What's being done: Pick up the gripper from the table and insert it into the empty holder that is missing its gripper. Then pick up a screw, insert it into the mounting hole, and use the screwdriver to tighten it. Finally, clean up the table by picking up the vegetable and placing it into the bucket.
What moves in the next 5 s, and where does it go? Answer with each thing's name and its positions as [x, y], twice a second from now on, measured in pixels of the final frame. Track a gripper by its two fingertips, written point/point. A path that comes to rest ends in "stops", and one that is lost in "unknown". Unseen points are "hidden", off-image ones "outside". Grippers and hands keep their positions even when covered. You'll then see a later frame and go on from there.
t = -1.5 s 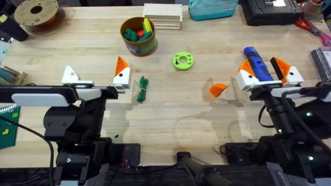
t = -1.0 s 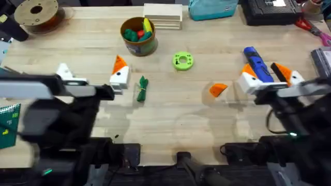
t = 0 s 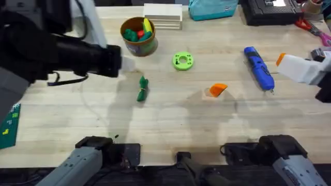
left gripper: [123, 60]/[130, 65] [125, 45]/[148, 61] [128, 30]/[165, 58] [130, 26]/[179, 61] [131, 63]/[175, 92] [134, 67]/[175, 94] stops
right gripper: [278, 61]/[293, 63] [278, 61]/[293, 63] [278, 61]/[293, 63] [278, 60]/[293, 63] [278, 60]/[293, 63] [278, 60]/[293, 63] [271, 63]/[290, 64] [261, 68]/[284, 66] [225, 90]/[240, 79] [213, 94]/[221, 82] [213, 94]/[218, 86]

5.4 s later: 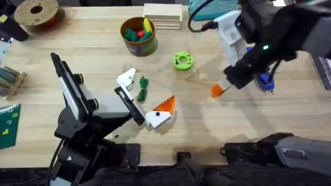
orange gripper fingertip: [218, 90] [206, 63] [171, 76] [162, 82] [159, 86] [155, 89] [150, 87] [146, 85] [145, 84] stops
left gripper: [134, 68]/[175, 95] [134, 68]/[175, 95] [138, 72]/[176, 96] [139, 75]/[175, 94] [145, 77]/[179, 105] [147, 78]/[181, 111] [145, 76]/[180, 109] [143, 75]/[179, 106] [142, 74]/[177, 103] [138, 72]/[175, 99] [142, 74]/[175, 100]
right gripper: [215, 92]/[218, 88] [205, 63]/[207, 65] [171, 76]/[174, 80] [162, 81]/[165, 85] [159, 85]/[163, 89] [156, 86]/[160, 91] [151, 84]/[155, 89] [147, 82]/[151, 87] [144, 81]/[149, 86] [141, 79]/[145, 84] [141, 78]/[146, 84]

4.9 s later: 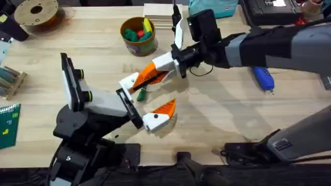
orange gripper fingertip: [142, 82] [146, 84] [148, 86] [150, 87] stops
left gripper: [138, 72]/[175, 99] [160, 79]/[178, 104] [163, 81]/[179, 108] [165, 84]/[180, 111] [168, 86]/[182, 114] stops
right gripper: [141, 79]/[145, 84] [143, 76]/[151, 84] [152, 72]/[158, 76] [160, 68]/[166, 68] [168, 66]/[173, 62] [173, 70]/[177, 62] [175, 69]/[178, 62] [175, 69]/[178, 63] [175, 69]/[178, 64] [172, 64]/[175, 60] [173, 65]/[176, 60]

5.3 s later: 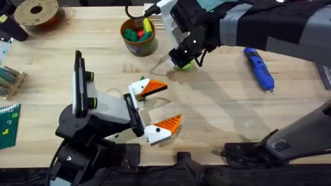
right gripper: [173, 67]/[177, 60] [174, 67]/[178, 61] [174, 67]/[178, 62] [175, 66]/[178, 62] [175, 65]/[177, 62] [179, 52]/[181, 50] [180, 40]/[182, 39] [163, 62]/[165, 60] [146, 83]/[148, 80] [140, 88]/[142, 86] [140, 88]/[142, 86]

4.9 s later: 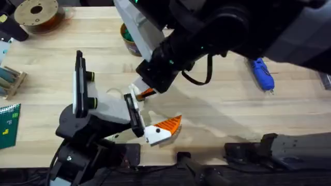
orange gripper fingertip: [152, 89] [152, 89] [152, 90] [153, 90] [153, 90] [153, 90] [153, 91] [153, 92] [154, 93] [156, 96] [157, 97]
left gripper: [168, 86]/[182, 115] [168, 86]/[182, 115] [168, 87]/[182, 116] [169, 88]/[182, 117] [169, 88]/[182, 117] [169, 88]/[182, 116] [169, 88]/[181, 114] [169, 90]/[180, 111] [170, 91]/[178, 107] [171, 93]/[174, 98] [171, 94]/[172, 95]
right gripper: [140, 88]/[142, 86] [140, 87]/[142, 85] [141, 88]/[143, 86] [141, 89]/[143, 87] [141, 90]/[143, 88] [138, 96]/[143, 86] [153, 103]/[162, 85] [182, 108]/[193, 86] [205, 108]/[217, 84] [206, 86]/[216, 75] [215, 75]/[226, 68]

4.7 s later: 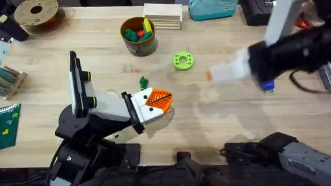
blue electric screwdriver: [260, 69] [260, 69] [260, 69] [260, 69] [259, 70] [263, 66] [279, 48] [277, 28] [233, 29] [192, 35] [150, 41]
right gripper: [207, 78]/[216, 71] [220, 73]/[232, 66] [232, 68]/[249, 62] [241, 66]/[259, 59] [243, 65]/[259, 59] [250, 59]/[263, 54] [270, 32]/[284, 30] [279, 2]/[291, 5] [239, 5]/[250, 5] [189, 17]/[203, 9] [138, 29]/[156, 12]

